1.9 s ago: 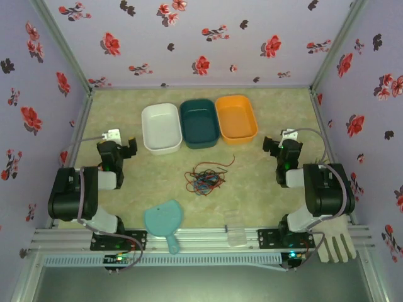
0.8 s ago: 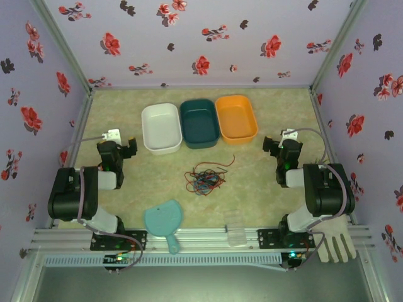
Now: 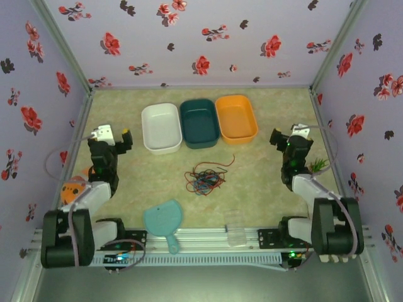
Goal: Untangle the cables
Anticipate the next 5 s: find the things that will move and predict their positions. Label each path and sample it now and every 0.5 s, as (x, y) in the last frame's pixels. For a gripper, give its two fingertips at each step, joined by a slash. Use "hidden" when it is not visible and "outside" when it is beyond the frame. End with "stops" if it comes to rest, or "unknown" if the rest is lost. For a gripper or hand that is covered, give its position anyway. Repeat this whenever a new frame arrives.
black cable: (211, 176) (211, 176) (211, 176) (211, 176) (214, 168) (217, 159) (218, 157) (217, 157) (217, 157) (217, 157) (219, 154)
black cable: (207, 180) (207, 180) (207, 180) (207, 180) (211, 173) (215, 166) (215, 165) (215, 165) stops
red cable: (207, 177) (207, 177) (207, 177) (207, 177) (211, 171) (215, 166) (216, 166) (215, 167) (216, 168) (216, 169) (218, 172)
blue cable: (203, 184) (203, 184) (203, 184) (203, 184) (209, 176) (215, 168) (216, 168) (215, 168) (215, 170) (215, 171) (218, 172)
robot's left gripper: (100, 134)/(124, 130) (137, 138)/(158, 138) (171, 155)/(190, 160) (186, 158)/(205, 165) (191, 159)/(205, 165) (194, 161)/(207, 166) (200, 157)/(210, 161) (201, 140)/(210, 140) (206, 152)/(214, 151) (211, 155)/(212, 155) (209, 161)/(209, 161)
robot's right gripper: (280, 130)/(302, 137) (260, 138)/(283, 143) (226, 167)/(244, 162) (219, 172)/(234, 166) (223, 150)/(223, 150) (222, 136)/(222, 136) (221, 136)/(222, 136) (220, 139)/(220, 139) (219, 139)/(219, 139) (217, 139)/(218, 139) (222, 128)/(223, 128)

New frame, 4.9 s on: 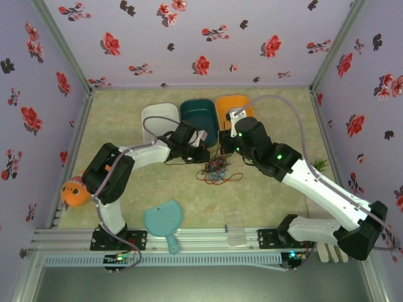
black cable: (218, 156) (222, 146) (225, 141) (228, 137) (228, 137) (227, 136) (227, 136) (230, 132) (235, 127) (245, 121) (247, 120)
black cable: (215, 169) (218, 167) (223, 161) (228, 157) (227, 157) (227, 156) (223, 157) (219, 163) (217, 166) (216, 168) (215, 169)
red cable: (217, 172) (222, 172) (225, 169) (227, 167) (227, 166) (226, 165) (224, 164) (221, 167) stops
blue cable: (217, 172) (220, 169) (224, 163) (226, 158) (226, 156) (226, 155) (221, 155) (215, 162) (210, 166) (208, 168) (208, 168)
robot's left gripper: (210, 159)/(210, 159) (205, 167)/(206, 167) (204, 170)/(204, 170) (198, 153)/(208, 155) (206, 149)/(219, 160) (215, 153)/(223, 160) (217, 160)/(217, 160) (208, 172)/(208, 172) (203, 173)/(204, 173) (202, 173)/(202, 174) (200, 172)/(201, 173)
robot's right gripper: (221, 132)/(221, 132) (234, 110)/(235, 110) (242, 99)/(243, 99) (234, 104)/(235, 104) (232, 105)/(233, 105) (230, 105)/(230, 105) (236, 104)/(236, 104) (249, 91)/(249, 91) (262, 77)/(263, 77) (278, 67)/(279, 67) (270, 74)/(271, 74)

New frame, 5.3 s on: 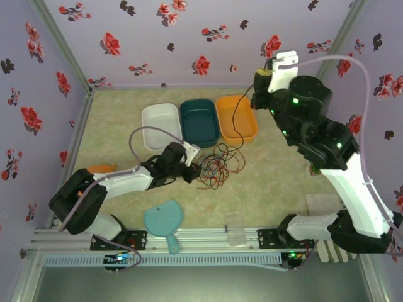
black cable: (237, 126) (239, 104) (237, 115) (232, 123) (231, 127) stops
blue cable: (207, 169) (206, 172) (205, 173) (203, 175) stops
robot's left gripper: (200, 168)/(201, 169) (197, 168)/(201, 171) (192, 166)/(203, 172) (184, 156)/(203, 164) (181, 154)/(201, 160) (183, 147)/(203, 152) stops
robot's right gripper: (260, 71)/(261, 71) (251, 56)/(251, 56) (249, 62)/(250, 62) (239, 91)/(239, 91) (239, 110)/(239, 110) (236, 115)/(242, 115) (241, 110)/(251, 110) (236, 108)/(243, 108) (234, 110)/(243, 111) (232, 112)/(244, 112) (230, 109)/(240, 110)

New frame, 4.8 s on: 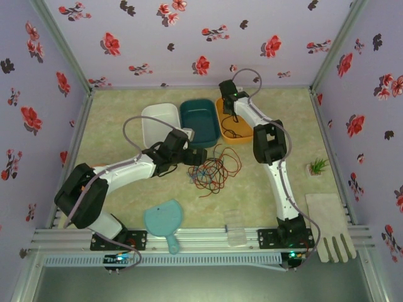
black cable: (230, 127) (232, 128) (234, 128) (236, 129) (237, 130) (237, 130) (238, 131) (238, 131) (235, 130) stops
robot's right gripper: (230, 110)/(241, 110) (232, 111)/(234, 111) (234, 112)/(234, 112) (234, 107)/(235, 107) (229, 117)/(229, 117) (229, 120)/(230, 120) (229, 124)/(230, 124) (230, 124)/(234, 124) (230, 124)/(237, 124) (229, 115)/(236, 115) (225, 115)/(230, 115)

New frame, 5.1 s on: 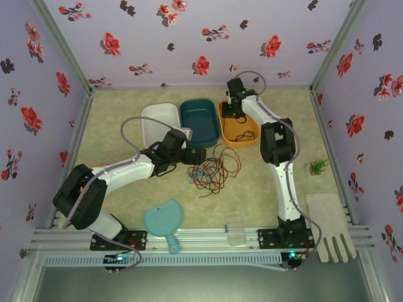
robot's right gripper: (225, 115)/(230, 115) (228, 116)/(231, 116) (227, 113)/(232, 113) (223, 115)/(230, 115) (225, 117)/(230, 117) (229, 119)/(230, 119) (228, 119)/(234, 119) (239, 111)/(246, 112) (259, 132)/(266, 133) (270, 137)/(275, 139) (265, 129)/(269, 130)

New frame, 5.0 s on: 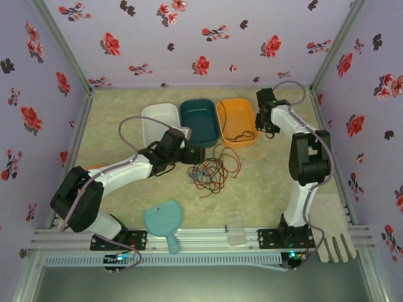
black cable: (213, 173) (213, 173) (213, 173) (213, 173) (213, 173) (212, 174) (212, 174) (211, 174) (209, 173) (206, 171) (203, 169)
robot's left gripper: (182, 150)/(202, 152) (182, 152)/(201, 153) (188, 163)/(201, 163) (190, 167)/(192, 167) (189, 167)/(190, 167) (186, 167)/(186, 167) (181, 165)/(181, 165) stops
robot's right gripper: (265, 129)/(269, 130) (266, 124)/(273, 125) (230, 149)/(237, 148) (217, 153)/(225, 152) (208, 160)/(215, 157) (205, 164)/(213, 159) (203, 161)/(209, 155) (203, 166)/(210, 158) (203, 166)/(210, 159) (204, 156)/(204, 156) (204, 146)/(204, 145)

